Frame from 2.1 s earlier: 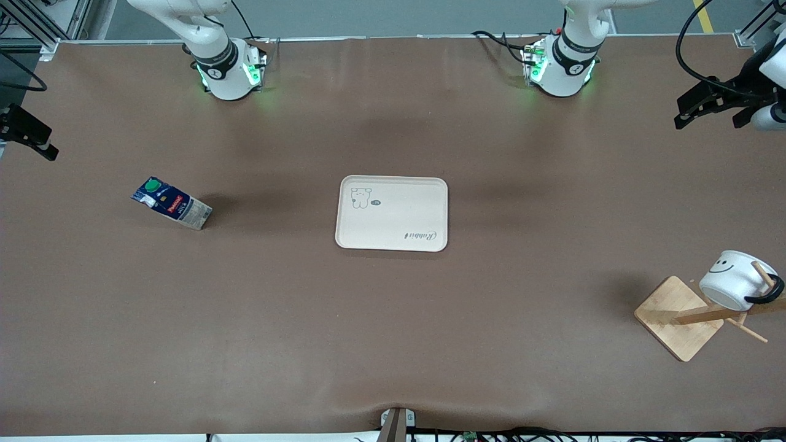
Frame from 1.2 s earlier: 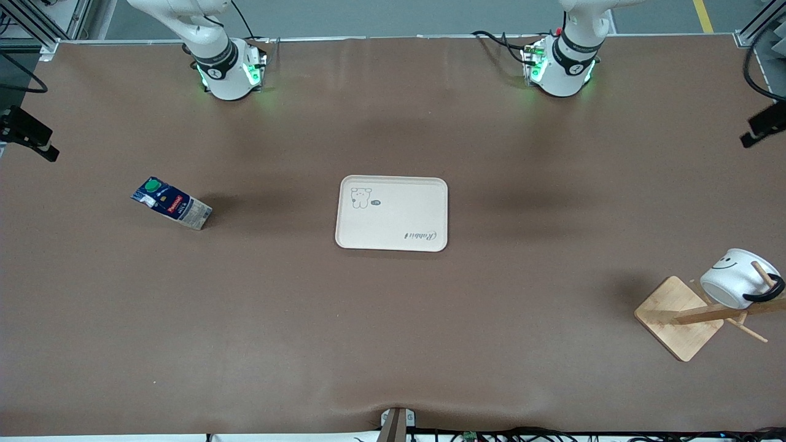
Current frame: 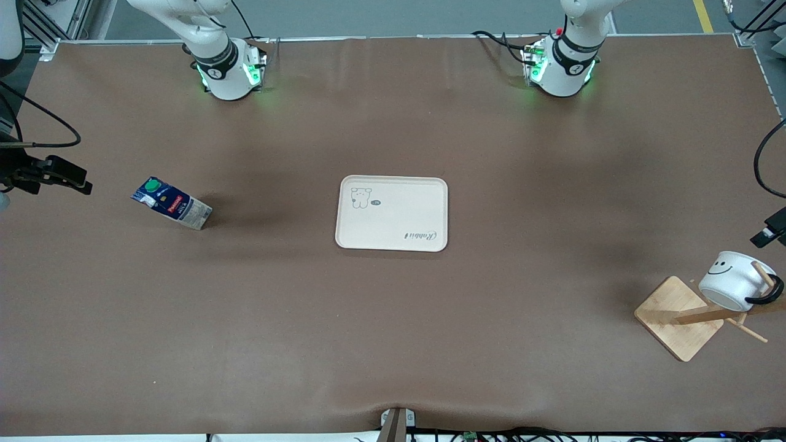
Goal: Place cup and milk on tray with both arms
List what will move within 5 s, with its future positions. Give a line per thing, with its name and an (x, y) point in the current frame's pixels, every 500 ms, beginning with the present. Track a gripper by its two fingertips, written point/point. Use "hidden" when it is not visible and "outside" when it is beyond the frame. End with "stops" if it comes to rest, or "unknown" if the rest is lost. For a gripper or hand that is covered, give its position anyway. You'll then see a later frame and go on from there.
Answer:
white smiley mug: (739, 280) (739, 280) (738, 282) (739, 282) (736, 275) (717, 255) (690, 244) (626, 246) (529, 232) (474, 223) hidden
robot's left gripper: (757, 244)/(783, 243) (749, 259)/(770, 262) (731, 274)/(746, 277) (725, 276)/(728, 277) (719, 267)/(722, 268) (704, 246)/(707, 247) (673, 236)/(676, 236) (610, 235)/(613, 235) (517, 222)/(521, 222) (457, 211)/(460, 211) (419, 201)/(422, 200)
robot's right gripper: (40, 189)/(88, 190) (68, 199)/(111, 198) (86, 202)/(125, 203) (97, 200)/(134, 201) (97, 202)/(133, 204) (92, 220)/(127, 224) (110, 209)/(143, 214) (121, 193)/(152, 202) (133, 191)/(163, 199) (146, 189)/(168, 195) (147, 191)/(165, 196)

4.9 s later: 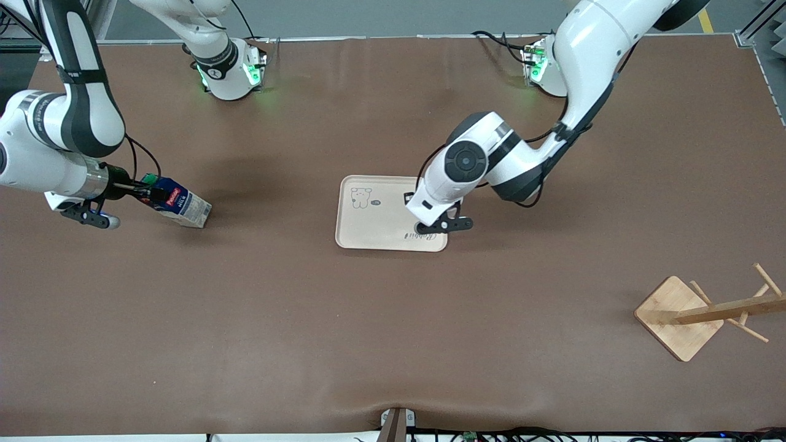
blue milk carton: (174, 201) (163, 211) (165, 208) (186, 200) (253, 186) (305, 181) (327, 185) (349, 190) (365, 193) stops
robot's left gripper: (422, 202)/(425, 202) (415, 197)/(418, 196) (415, 197)/(418, 196) (413, 197)/(417, 196) (403, 203)/(427, 197) (403, 205)/(434, 198) (420, 210)/(455, 200) (500, 240)/(539, 230) (588, 242)/(631, 231) (627, 207)/(677, 199) (674, 175)/(732, 172)
robot's right gripper: (148, 190)/(166, 195) (134, 197)/(153, 203) (121, 196)/(142, 199) (151, 190)/(173, 192) (227, 174)/(251, 176) (291, 169)/(314, 172) (326, 169)/(349, 173) (348, 178)/(370, 181) (343, 176)/(373, 182) (337, 161)/(372, 169) (303, 166)/(342, 177)

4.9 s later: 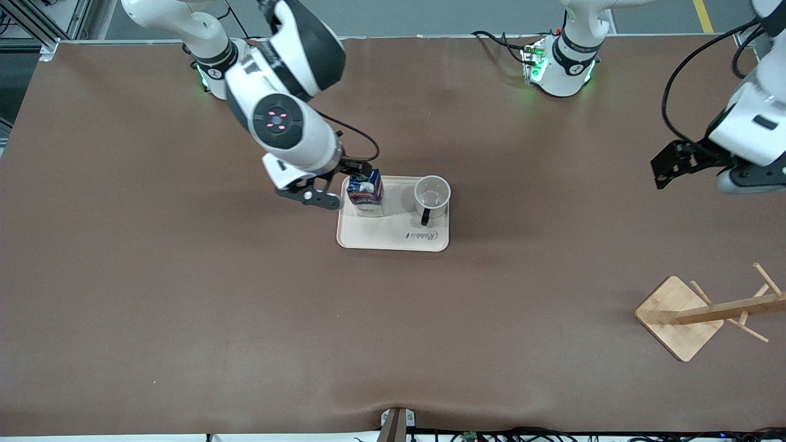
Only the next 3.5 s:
robot's left gripper: (660, 185)/(716, 181) (679, 162)/(736, 160) (673, 152)/(729, 151) (662, 148)/(718, 148) (658, 147)/(713, 147) stops
robot's right gripper: (322, 163)/(359, 173) (233, 195)/(274, 204) (90, 229)/(136, 227) (76, 247)/(120, 240) (46, 241)/(96, 234) (15, 186)/(69, 181) (8, 176)/(63, 174) unknown

